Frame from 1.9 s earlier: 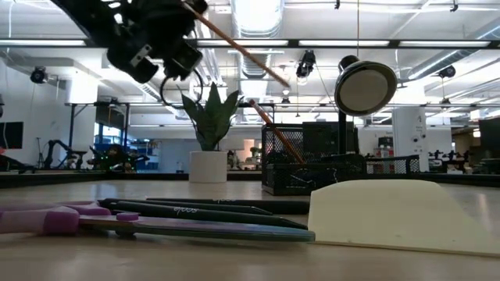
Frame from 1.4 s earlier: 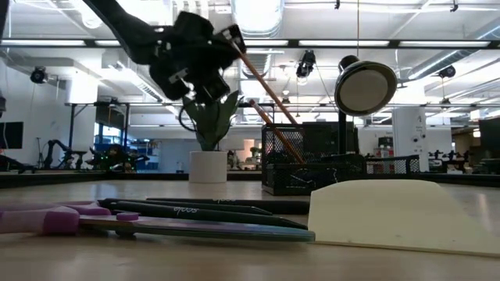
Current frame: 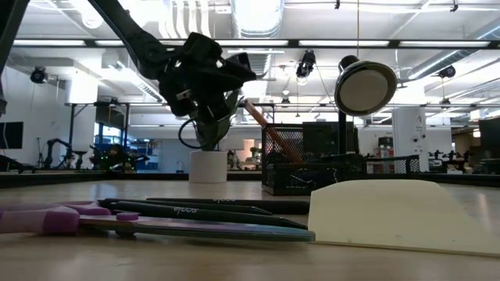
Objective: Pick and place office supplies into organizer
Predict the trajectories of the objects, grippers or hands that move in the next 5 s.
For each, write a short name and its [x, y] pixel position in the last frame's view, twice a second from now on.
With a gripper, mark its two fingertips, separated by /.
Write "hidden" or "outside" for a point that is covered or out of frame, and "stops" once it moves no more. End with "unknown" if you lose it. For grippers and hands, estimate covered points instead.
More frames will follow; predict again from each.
robot's left gripper: [241, 83]/[251, 77] outside outside outside outside outside outside outside outside outside outside

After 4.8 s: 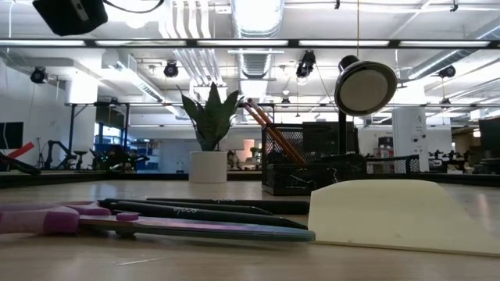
black pen: [233, 205] [233, 205] [233, 205] [233, 205] [233, 205] [233, 205] [233, 205] [231, 206] [221, 205] [200, 203] [192, 202]
black pen: [184, 208] [184, 208] [184, 208] [184, 208] [184, 208] [184, 208] [184, 208] [180, 208] [173, 209] stops
robot's left gripper: outside outside outside outside outside outside outside [51, 4]/outside [68, 13]/outside [74, 40]/[65, 21] [77, 33]/[68, 14]
robot's right gripper: outside outside outside [298, 30]/[298, 30] [324, 153]/[325, 154] [310, 192]/[308, 190] [288, 225]/[284, 217] [295, 241]/[293, 237] [274, 246]/[276, 244] [234, 232]/[237, 230] [216, 197]/[233, 191]

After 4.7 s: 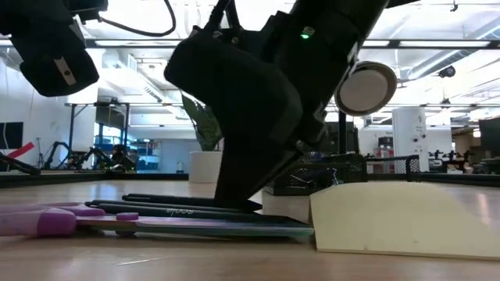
black pen: [192, 202] [191, 202] [191, 202] [192, 202] [192, 202] [190, 202] [188, 202] [184, 201] [180, 201] [180, 198] [180, 195]
robot's left gripper: [77, 45]/[68, 27] [77, 31]/[67, 12] [88, 33]/[80, 15] [95, 36]/[88, 19] [94, 42]/[86, 25] [93, 41]/[85, 24] [93, 39]/[86, 23] [93, 40]/[86, 23] [94, 40]/[86, 23] [97, 41]/[90, 25] [105, 42]/[99, 26]
robot's right gripper: [218, 214]/[226, 210] [221, 161]/[239, 158] [277, 206]/[280, 202] [261, 194]/[262, 193] [249, 203]/[249, 203] [225, 180]/[226, 180] [241, 200]/[241, 200] [238, 213]/[238, 213] [236, 201]/[237, 201] [244, 164]/[245, 164] [242, 190]/[243, 190]

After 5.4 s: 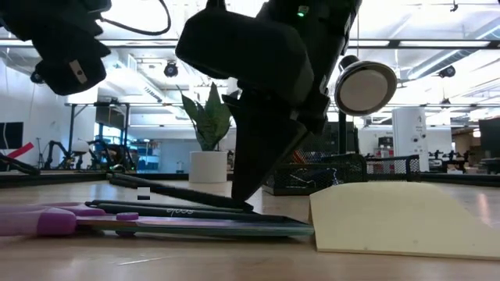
black pen: [180, 193] [180, 186] [180, 187] [180, 190] [180, 194] [179, 197] [179, 201] [167, 201] [174, 199] [179, 199] [179, 199]
robot's left gripper: [105, 50]/[100, 35] [104, 54]/[98, 40] [96, 132]/[78, 123] [122, 145]/[104, 143] [127, 152]/[106, 154] [126, 186]/[103, 194] [131, 205]/[113, 210] [117, 210]/[116, 211] [141, 161]/[140, 161] [148, 137]/[148, 137] [132, 169]/[129, 169]
robot's right gripper: [238, 200]/[239, 200] [238, 209]/[239, 209] [240, 212]/[241, 212] [239, 211]/[240, 211] [239, 211]/[240, 211] [239, 210]/[239, 210] [239, 210]/[239, 210] [228, 186]/[229, 186] [278, 28]/[279, 28] [308, 26]/[308, 26] [265, 179]/[266, 179]

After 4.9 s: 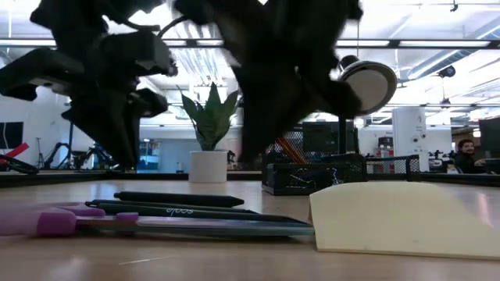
black pen: [179, 199] [179, 199] [179, 199] [172, 201] [162, 202] [164, 202] [168, 203] [170, 203] [162, 203] [156, 201] [158, 199]
robot's left gripper: [135, 165]/[132, 166] [131, 154]/[128, 154] [120, 172]/[116, 173] [125, 170]/[121, 170] [131, 164]/[127, 164] [129, 165]/[126, 165] [129, 165]/[126, 165] [129, 165]/[126, 165] [129, 165]/[126, 165] [137, 152]/[134, 152] [111, 152]/[107, 151]
robot's right gripper: [242, 163]/[242, 164] [255, 186]/[255, 185] [229, 184]/[229, 184] [238, 191]/[239, 191] [205, 162]/[206, 163] [210, 199]/[213, 199] [212, 199]/[227, 199] [205, 216]/[214, 214] [213, 215]/[216, 214] [212, 230]/[214, 229] [216, 232]/[218, 230]

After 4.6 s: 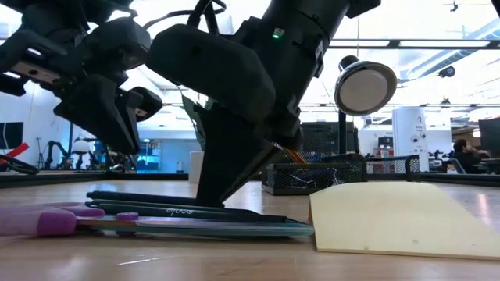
black pen: [155, 201] [158, 199] [161, 197] [162, 196] [162, 196] [162, 183] [169, 147] [180, 99] [196, 65] [229, 67] [270, 95]
robot's left gripper: [136, 151]/[133, 151] [109, 151]/[105, 151] [128, 177]/[124, 178] [122, 186]/[98, 190] [124, 203]/[106, 207] [116, 204]/[112, 205] [160, 125]/[157, 126] [163, 83]/[162, 84] [163, 60]/[162, 61] [208, 51]/[207, 52] [256, 65]/[255, 66]
robot's right gripper: [211, 231]/[213, 230] [214, 230]/[217, 229] [210, 229]/[213, 228] [210, 229]/[213, 228] [209, 229]/[211, 228] [199, 210]/[201, 210] [222, 101]/[224, 101] [234, 63]/[242, 66] [271, 65]/[296, 73] [456, 84]/[489, 92] [474, 107]/[497, 111]

